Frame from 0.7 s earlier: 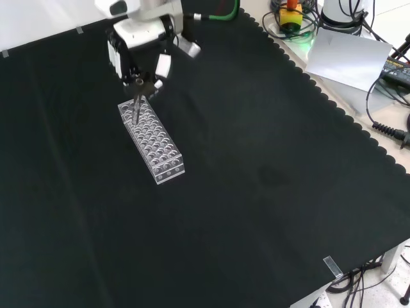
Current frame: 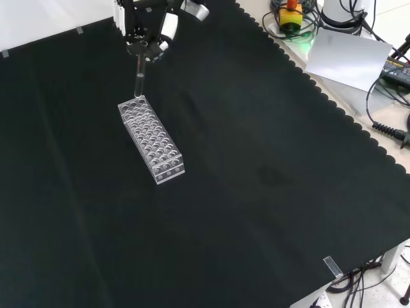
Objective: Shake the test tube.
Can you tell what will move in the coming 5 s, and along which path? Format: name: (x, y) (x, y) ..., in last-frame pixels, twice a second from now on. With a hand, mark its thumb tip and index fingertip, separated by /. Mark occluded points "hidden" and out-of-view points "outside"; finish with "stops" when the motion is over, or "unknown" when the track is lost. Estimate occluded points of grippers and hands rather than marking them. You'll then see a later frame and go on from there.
clear test tube: (141, 70) (170, 86) (200, 103) (182, 83) (152, 46) (138, 27) (140, 42) (154, 65) (168, 88) (156, 65) (144, 43)
black and white robot hand: (149, 53)/(136, 49) (178, 64)/(165, 61) (207, 74)/(193, 72) (188, 60)/(175, 57) (157, 32)/(145, 28) (143, 16)/(130, 12) (146, 28)/(133, 24) (161, 48)/(148, 45) (176, 69)/(162, 66) (162, 50)/(149, 46) (148, 31)/(136, 26)

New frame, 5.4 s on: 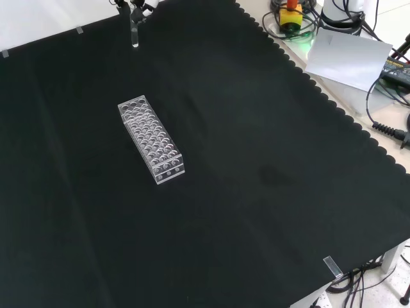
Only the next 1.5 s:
clear test tube: (134, 24) (145, 48) (157, 72) (168, 96)
black and white robot hand: (137, 16)/(125, 10) (150, 37)/(137, 33) (162, 58)/(149, 55) (175, 79)/(161, 77)

